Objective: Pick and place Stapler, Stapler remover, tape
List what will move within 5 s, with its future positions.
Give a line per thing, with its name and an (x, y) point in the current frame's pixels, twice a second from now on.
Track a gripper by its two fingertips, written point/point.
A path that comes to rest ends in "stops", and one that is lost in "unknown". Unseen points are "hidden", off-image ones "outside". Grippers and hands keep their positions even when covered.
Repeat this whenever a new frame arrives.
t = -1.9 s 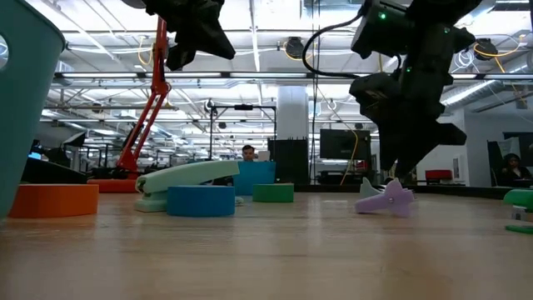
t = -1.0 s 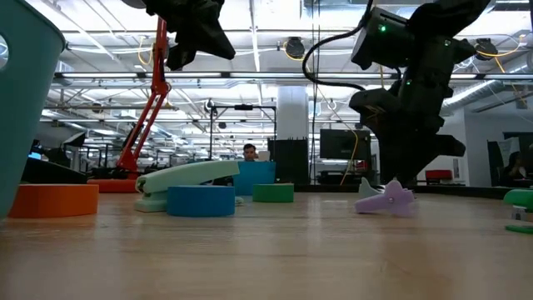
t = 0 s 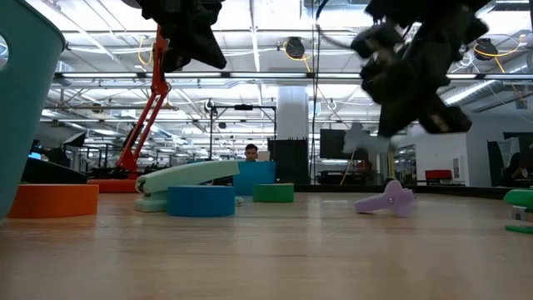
grey staple remover: (366, 141) (468, 37) hidden hidden hidden hidden hidden hidden hidden hidden hidden
left gripper: (221, 68)/(226, 62) (202, 78)/(208, 74) (190, 85)/(196, 81) (183, 88)/(189, 85) (177, 91)/(183, 88) (173, 91)/(178, 89) (172, 91)/(177, 89) (172, 92)/(177, 89) (172, 92)/(178, 89) (173, 92)/(179, 89) (182, 86)/(188, 82)
right gripper: (377, 136)/(385, 141) (466, 27)/(483, 35) outside outside outside outside outside outside outside outside outside

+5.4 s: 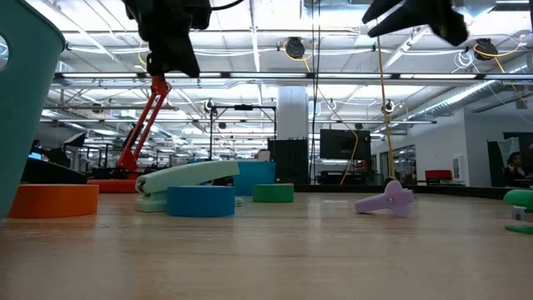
right gripper: (362, 22)/(368, 35) (419, 90)/(422, 102) (513, 127)/(531, 132) (395, 69)/(406, 82) outside outside outside outside outside outside outside

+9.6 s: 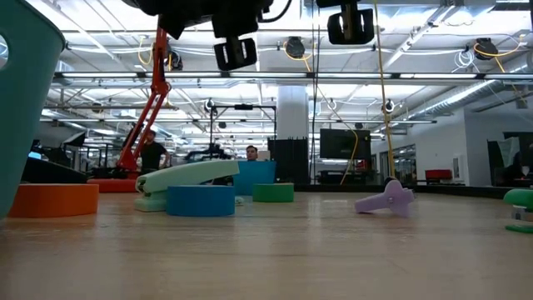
teal plastic basket: (17, 104) (17, 104) (17, 104) (17, 104) (17, 104) (20, 106) (27, 110) (30, 113) (34, 113) (38, 113) (40, 113)
orange tape roll: (52, 201) (52, 201) (52, 201) (52, 201) (52, 201) (52, 201) (52, 201) (52, 201) (60, 200) (68, 199) (72, 198)

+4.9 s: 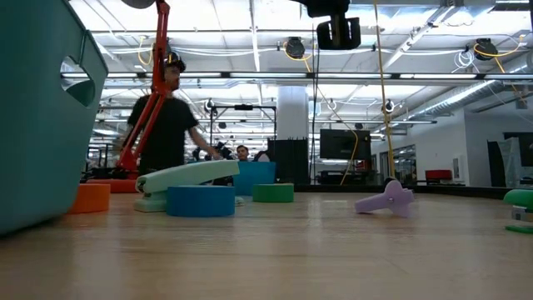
teal plastic basket: (40, 113) (40, 113) (40, 113) (40, 113) (50, 116) (61, 119) (65, 120) (69, 121) stops

